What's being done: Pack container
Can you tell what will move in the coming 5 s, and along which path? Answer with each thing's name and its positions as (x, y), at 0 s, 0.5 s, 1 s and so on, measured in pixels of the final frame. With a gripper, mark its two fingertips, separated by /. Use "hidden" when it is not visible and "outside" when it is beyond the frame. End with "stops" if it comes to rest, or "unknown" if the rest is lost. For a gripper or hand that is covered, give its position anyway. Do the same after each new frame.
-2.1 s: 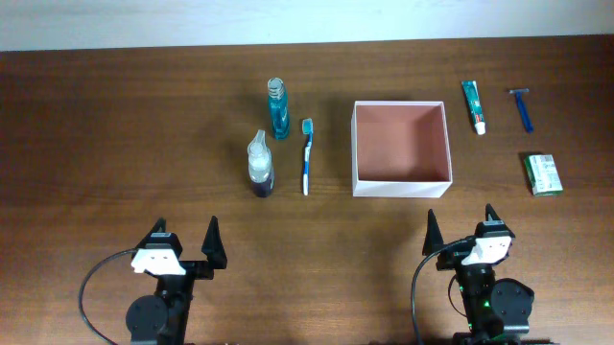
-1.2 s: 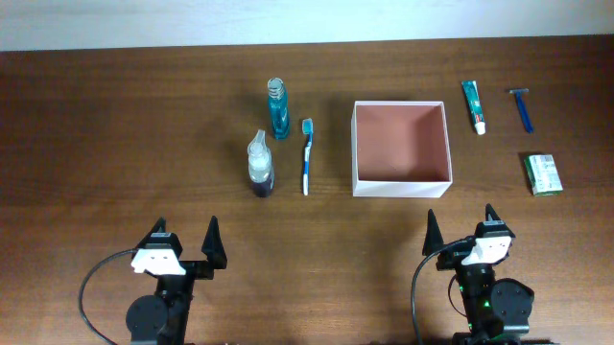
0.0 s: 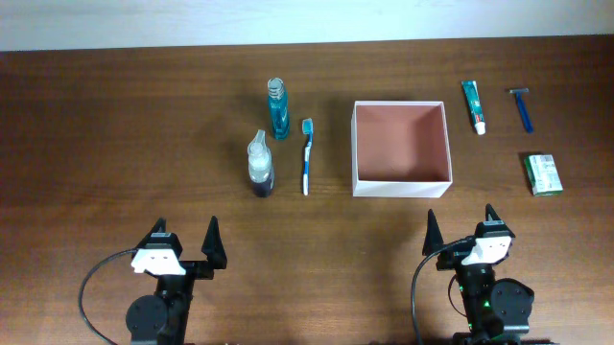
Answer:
robot's left gripper: (164, 220)/(212, 219) (166, 216)/(215, 217) (175, 195)/(230, 215) (189, 129)/(238, 153) (225, 117)/(275, 137) (227, 127)/(276, 137) (232, 158)/(278, 163) (238, 161)/(282, 164) (243, 161)/(282, 164) (247, 167)/(275, 169) (250, 164)/(274, 165)

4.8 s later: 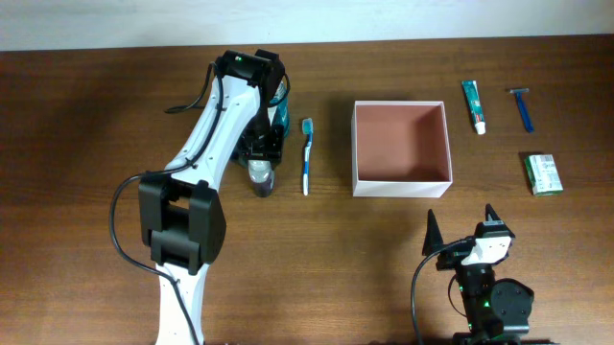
clear pump bottle with purple liquid: (260, 166) (262, 166) (262, 164) (275, 150) (348, 130) (389, 111) (392, 116) (384, 117) (378, 126) (374, 127) (371, 127)
robot's left gripper: (249, 167)/(273, 168) (252, 164)/(272, 165) (251, 165)/(271, 167) (258, 140)/(279, 140) (324, 115)/(346, 117) (387, 84)/(411, 90) (385, 98)/(406, 103) (376, 100)/(396, 105) (373, 110)/(392, 115) (370, 113)/(390, 119) (363, 109)/(388, 115)

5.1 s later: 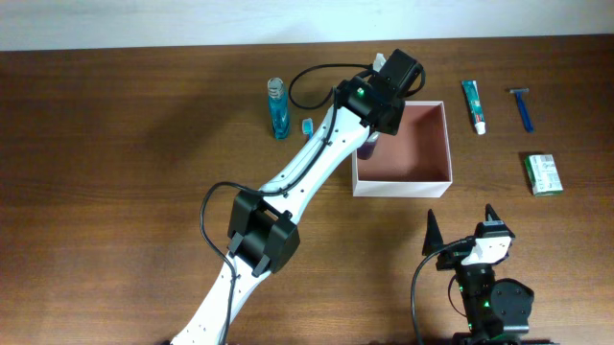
blue mouthwash bottle: (278, 109) (278, 109) (278, 109) (278, 109) (278, 109) (278, 109) (279, 109) (288, 77) (382, 62) hidden (421, 109)
robot's left gripper: (363, 109)/(388, 115) (359, 75)/(393, 84) (252, 72)/(287, 73) (261, 86)/(292, 88) (266, 97)/(293, 99) (269, 101)/(290, 103) (272, 101)/(288, 102) (274, 75)/(291, 76) (365, 33)/(388, 39) (417, 75)/(437, 83) (407, 98)/(425, 105)

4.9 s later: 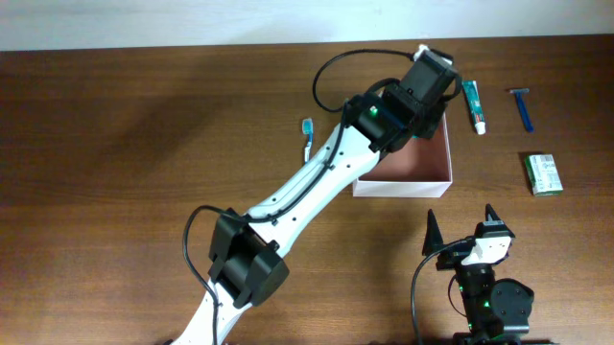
blue mouthwash bottle: (421, 109) hidden hidden hidden hidden hidden (389, 123) stops
robot's left gripper: (411, 97)/(428, 104) (399, 100)/(415, 107) (393, 110)/(409, 117) (385, 113)/(400, 119) (383, 110)/(402, 118) (386, 98)/(409, 109) (388, 42)/(424, 57) (264, 75)/(301, 77) (224, 105)/(272, 104) (205, 93)/(252, 87) (186, 87)/(232, 78)
robot's right gripper: (431, 212)/(481, 207) (431, 212)/(481, 207) (431, 212)/(481, 207) (431, 212)/(481, 207) (431, 212)/(481, 207) (431, 212)/(481, 207) (431, 212)/(481, 207) (431, 212)/(481, 207) (431, 212)/(481, 207) (430, 212)/(480, 206) (459, 192)/(519, 189)

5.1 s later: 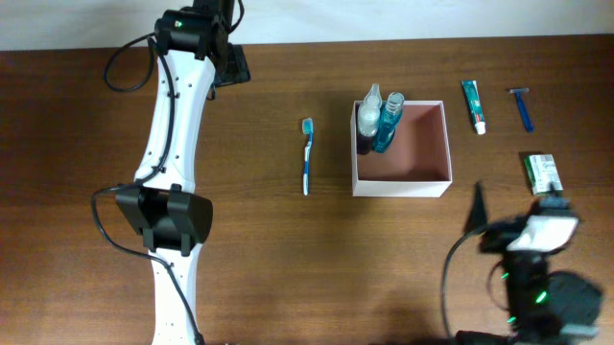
green and white soap box: (543, 174) (543, 174) (543, 174) (543, 174) (543, 174) (543, 174) (544, 174) (539, 160) (504, 108) (442, 109) (429, 134)
robot's left gripper: (185, 85)/(231, 76) (174, 83)/(221, 75) (169, 82)/(216, 74) stops
robot's right gripper: (480, 182)/(544, 183) (556, 165)/outside (547, 156)/(599, 163) (527, 179)/(570, 175) (523, 185)/(564, 179) (524, 180)/(560, 175) (532, 179)/(549, 176) (534, 167)/(551, 166) (475, 109)/(493, 108) (427, 115)/(444, 113) (414, 140)/(432, 138)

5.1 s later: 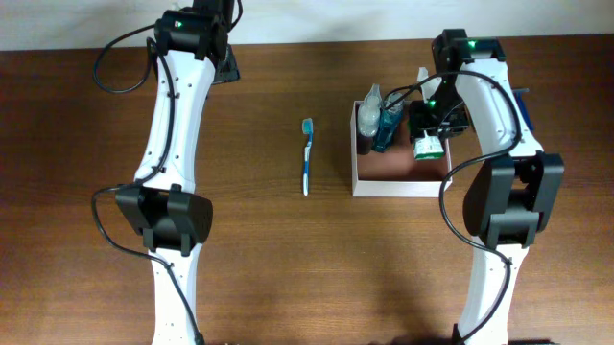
green and white soap box: (427, 139) (413, 159) (410, 163) stops
teal toothpaste tube: hidden (474, 106) (474, 106) (474, 106) (474, 106) (474, 106) (476, 106) (485, 95) (468, 91) (451, 87) (437, 83)
robot's right gripper: (412, 140)/(433, 139) (415, 136)/(441, 135) (478, 84)/(524, 85) (476, 79)/(519, 74) (460, 102)/(498, 99) (460, 110)/(489, 108) (471, 109)/(478, 108) (482, 95)/(488, 95) (460, 85)/(467, 85) (456, 64)/(463, 65) (428, 99)/(435, 99)

